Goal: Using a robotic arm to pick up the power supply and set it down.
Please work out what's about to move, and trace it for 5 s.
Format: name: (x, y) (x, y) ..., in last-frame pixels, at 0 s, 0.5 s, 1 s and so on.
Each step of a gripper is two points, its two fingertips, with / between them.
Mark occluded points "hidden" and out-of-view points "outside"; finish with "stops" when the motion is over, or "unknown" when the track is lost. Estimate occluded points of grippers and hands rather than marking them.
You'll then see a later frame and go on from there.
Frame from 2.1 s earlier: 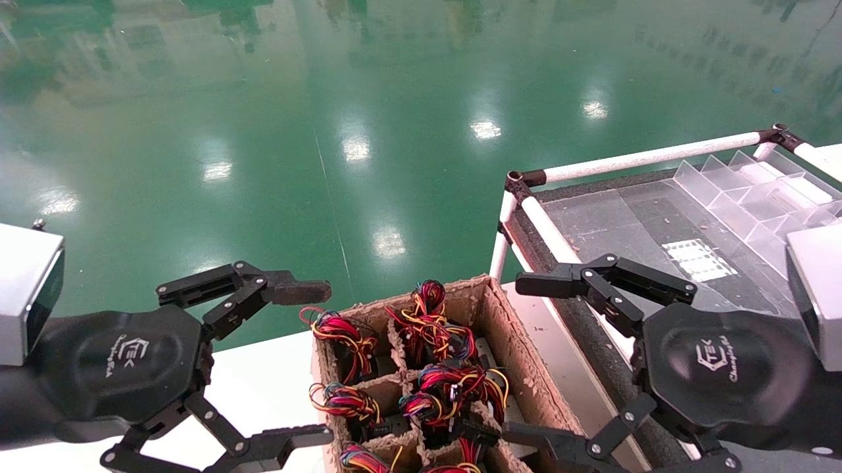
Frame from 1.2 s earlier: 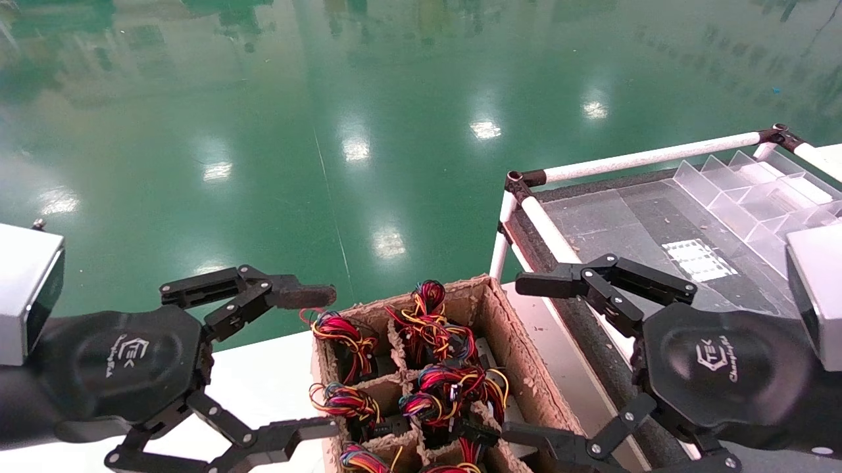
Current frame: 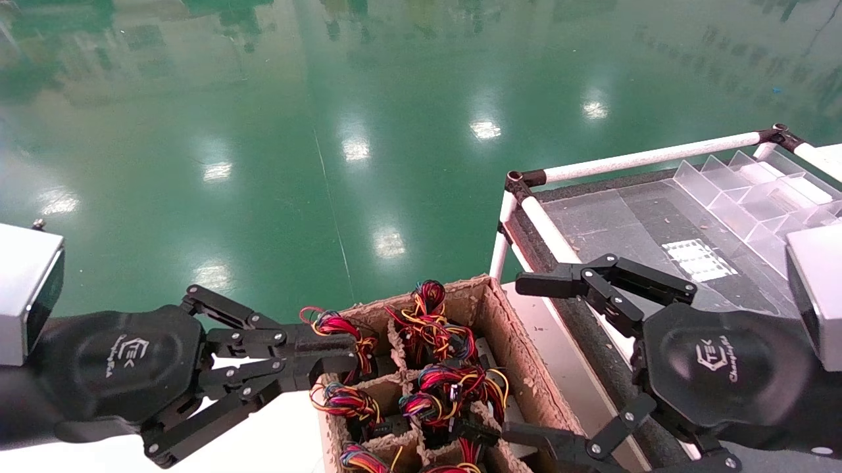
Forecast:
grey power supply with coloured cables: (484, 423) (484, 423) (484, 423) (484, 423) (484, 423) (484, 423) (484, 423) (485, 420) (487, 414) (492, 404) (495, 388)
robot's left gripper: (297, 349)/(299, 328) (298, 341)/(299, 335) (296, 351)/(299, 326) (286, 376)/(293, 305) (269, 399)/(283, 290) (264, 405)/(280, 286) stops
robot's right gripper: (494, 401)/(507, 294) (496, 392)/(510, 294) (482, 401)/(497, 331) (421, 397)/(438, 336) (410, 417)/(428, 358) (424, 408)/(441, 355) (419, 398)/(437, 352) (421, 383)/(437, 351) (439, 375)/(446, 360) (450, 356)/(453, 351) (451, 312)/(453, 307)

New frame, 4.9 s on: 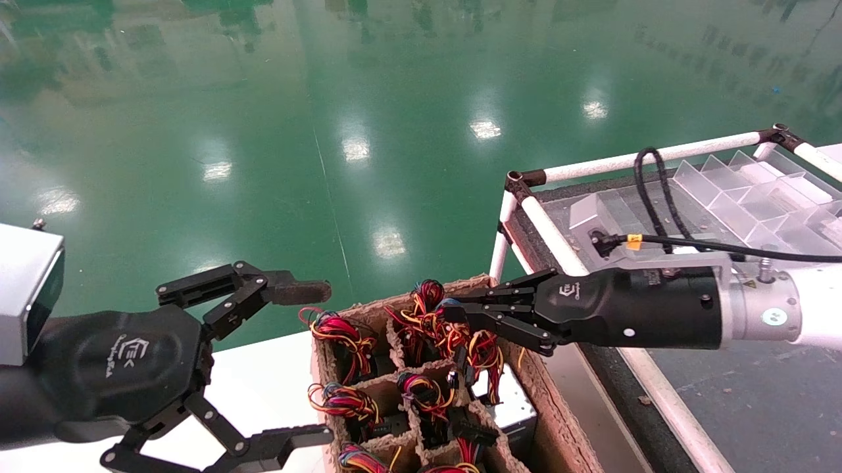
grey power supply with coloured cables: (495, 392) (500, 364) (513, 297) (568, 248) (623, 200) (648, 181) (628, 202) (618, 206) (599, 199) (578, 190) (568, 175)
robot's right gripper: (451, 317)/(453, 312) (458, 262)/(461, 257) (493, 143)/(496, 139) (549, 33)/(553, 31) (645, 22)/(650, 21) (677, 67)/(682, 66) (654, 94)/(659, 92) (623, 107)/(627, 104) (588, 98)/(592, 95) (564, 84)/(568, 82) (558, 61)/(563, 58)

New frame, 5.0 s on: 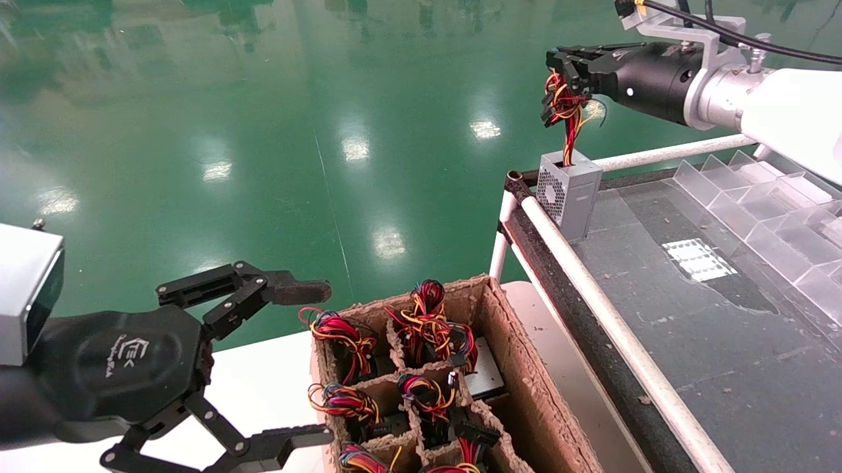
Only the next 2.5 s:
robot's right gripper: (558, 61)/(563, 58) (553, 65)/(557, 63) (553, 71)/(560, 67) (557, 53)/(577, 45) (531, 71)/(566, 55) (513, 114)/(551, 87)

